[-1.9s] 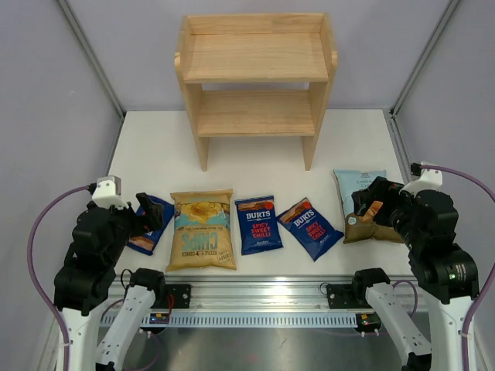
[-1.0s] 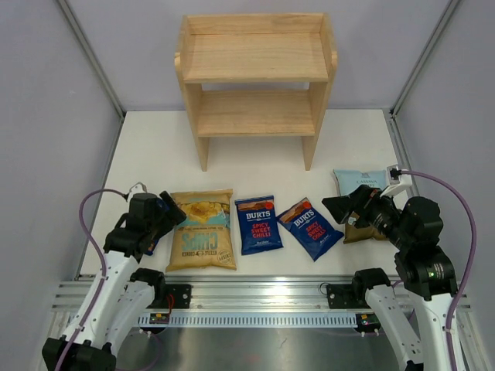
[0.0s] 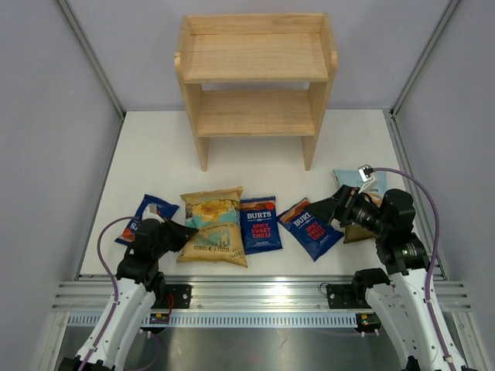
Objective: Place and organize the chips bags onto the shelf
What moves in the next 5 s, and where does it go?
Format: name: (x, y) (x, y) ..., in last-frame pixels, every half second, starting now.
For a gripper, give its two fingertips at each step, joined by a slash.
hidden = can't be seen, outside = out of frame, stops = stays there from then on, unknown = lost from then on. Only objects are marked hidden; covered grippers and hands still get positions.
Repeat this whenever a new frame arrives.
yellow and teal chips bag: (213, 226) (216, 221) (215, 204) (222, 184) (226, 182) (247, 183) (248, 156) (246, 130) (243, 121) (241, 118) (246, 120)
robot's left gripper: (195, 230)/(196, 230) (199, 218)/(199, 218) (196, 202)/(196, 202) (197, 185)/(197, 185) (202, 184)/(202, 184) (192, 186)/(191, 176) (161, 189)/(175, 180) (141, 199)/(164, 193) (143, 204)/(169, 199) stops
robot's right gripper: (305, 207)/(318, 207) (296, 215)/(304, 220) (276, 225)/(282, 228) (248, 235)/(253, 232) (239, 212)/(241, 210) (249, 205)/(251, 204) (253, 177)/(254, 176) (249, 146)/(250, 146) (247, 137)/(249, 138) (251, 139)/(254, 141) (259, 143)/(261, 146)

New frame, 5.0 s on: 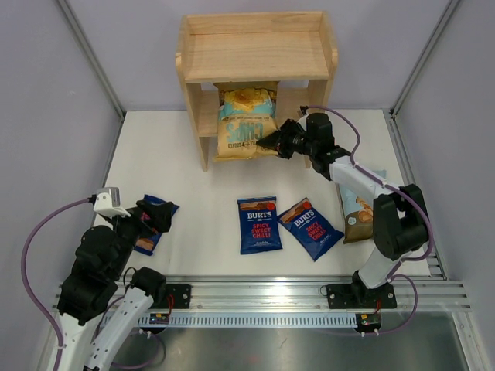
yellow and teal chips bag: (246, 120) (244, 104) (233, 104) (237, 104) (238, 104) (233, 100) (229, 97) (228, 98) (229, 98) stops
robot's right gripper: (259, 143)/(261, 145) (253, 125)/(254, 127) (239, 121)/(241, 122) (248, 124)/(258, 129) (254, 123)/(262, 126) (248, 117)/(254, 119) (240, 113)/(247, 114) (235, 117)/(241, 118) (234, 119)/(247, 121) (248, 120)/(261, 122) (248, 120)/(256, 121)

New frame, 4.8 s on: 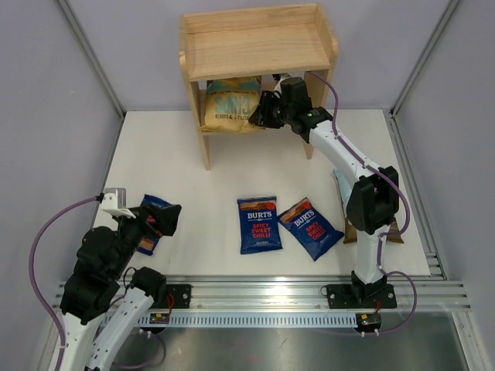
light blue cassava chips bag: (367, 206) (367, 206) (367, 206) (367, 206) (367, 206) (367, 206) (367, 206) (367, 207) (368, 204) (367, 188) (359, 178)
wooden two-tier shelf: (258, 80) (259, 81) (263, 84) (268, 87) stops
robot's left gripper: (154, 205)/(179, 205) (154, 205)/(179, 205) (154, 205)/(179, 205) (154, 205)/(179, 205) (155, 205)/(180, 205) (155, 205)/(181, 205) (160, 206)/(185, 209) (166, 205)/(190, 212) (168, 205)/(192, 212) (206, 202)/(223, 209) (270, 206)/(288, 227)
robot's right gripper: (250, 121)/(258, 122) (243, 122)/(254, 122) (246, 131)/(268, 131) (256, 133)/(279, 134) (272, 133)/(296, 136) (344, 161)/(368, 176) (377, 166)/(394, 186) (368, 179)/(375, 189) (375, 173)/(375, 174) (377, 155)/(377, 155) (373, 145)/(373, 145)

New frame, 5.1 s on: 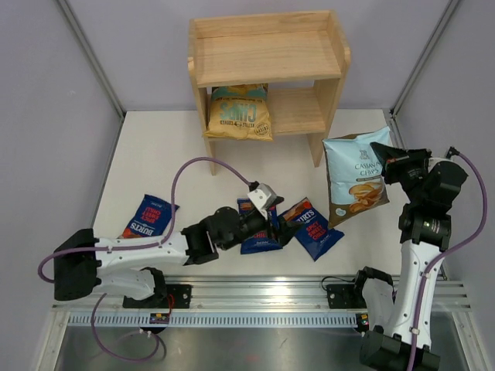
light blue cassava chips bag: (357, 175) (351, 171) (342, 168) (285, 166) (291, 189) (301, 196) (312, 182) (325, 161) (330, 154) (316, 166) (302, 185)
robot's left gripper: (284, 200)/(304, 222) (315, 194)/(335, 220) (326, 192)/(338, 205) (282, 198)/(289, 211) (278, 228)/(276, 240) (293, 226)/(291, 236) (281, 206)/(280, 226) (288, 201)/(283, 222) (296, 187)/(293, 206) (292, 201)/(292, 203) (282, 215)/(283, 217)
robot's right gripper: (373, 144)/(373, 144) (370, 140)/(370, 140) (359, 141)/(359, 141) (351, 128)/(348, 140) (318, 197)/(316, 179) (316, 199)/(312, 191) (319, 189)/(317, 185) (336, 169)/(333, 165) (339, 166)/(335, 162) (330, 171)/(327, 167) (326, 175)/(336, 178)

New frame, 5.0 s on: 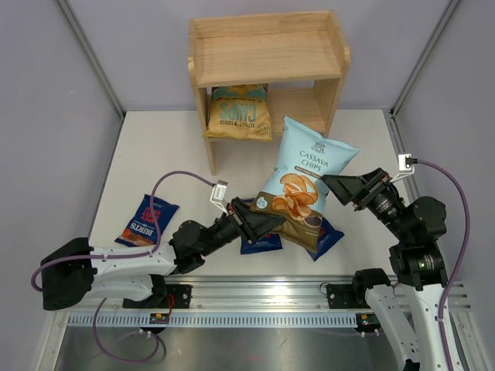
light blue cassava chips bag: (302, 185) (290, 181) (287, 147) (288, 124) (291, 95) (300, 95) stops
robot's left gripper: (283, 215)/(283, 217) (276, 209)/(278, 210) (279, 170)/(281, 170) (283, 146)/(285, 144) (284, 118)/(287, 115) (295, 114)/(298, 111) (293, 123)/(302, 115) (279, 129)/(296, 116) (252, 120)/(274, 107) (227, 178)/(251, 178) (230, 215)/(253, 218)
robot's right gripper: (325, 175)/(334, 177) (362, 181)/(380, 189) (375, 191)/(394, 198) (381, 195)/(400, 200) (384, 205)/(402, 205) (378, 210)/(393, 207) (378, 211)/(393, 207) (357, 199)/(376, 197) (335, 190)/(355, 194) (322, 201)/(339, 203) (318, 212)/(332, 213)

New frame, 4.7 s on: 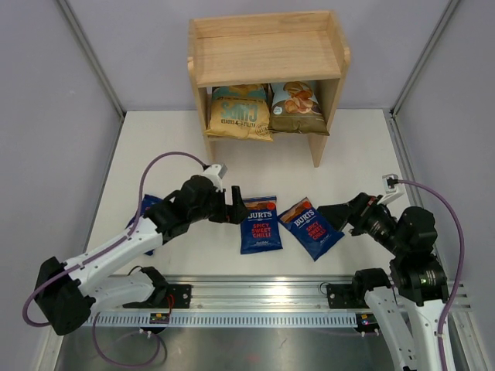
dark blue Burts chips bag: (259, 225) (259, 225) (259, 225) (255, 225) (250, 213) (257, 198) (272, 196) (273, 201) (270, 203) (260, 189) (254, 172)
robot's left gripper: (226, 209)/(249, 212) (231, 216)/(253, 218) (239, 214)/(252, 214) (238, 215)/(238, 215) (233, 197)/(233, 197) (236, 180)/(236, 180) (253, 183)/(253, 183) (245, 184)/(256, 196) (262, 213)/(264, 218) (251, 198)/(252, 200) (255, 185)/(255, 185)
robot's right gripper: (319, 207)/(335, 208) (319, 216)/(333, 216) (319, 217)/(332, 218) (317, 219)/(331, 218) (302, 217)/(306, 221) (291, 219)/(295, 213) (275, 217)/(277, 208) (279, 217)/(278, 215) (278, 224)/(277, 222) (289, 220)/(285, 208) (284, 198)/(279, 194)

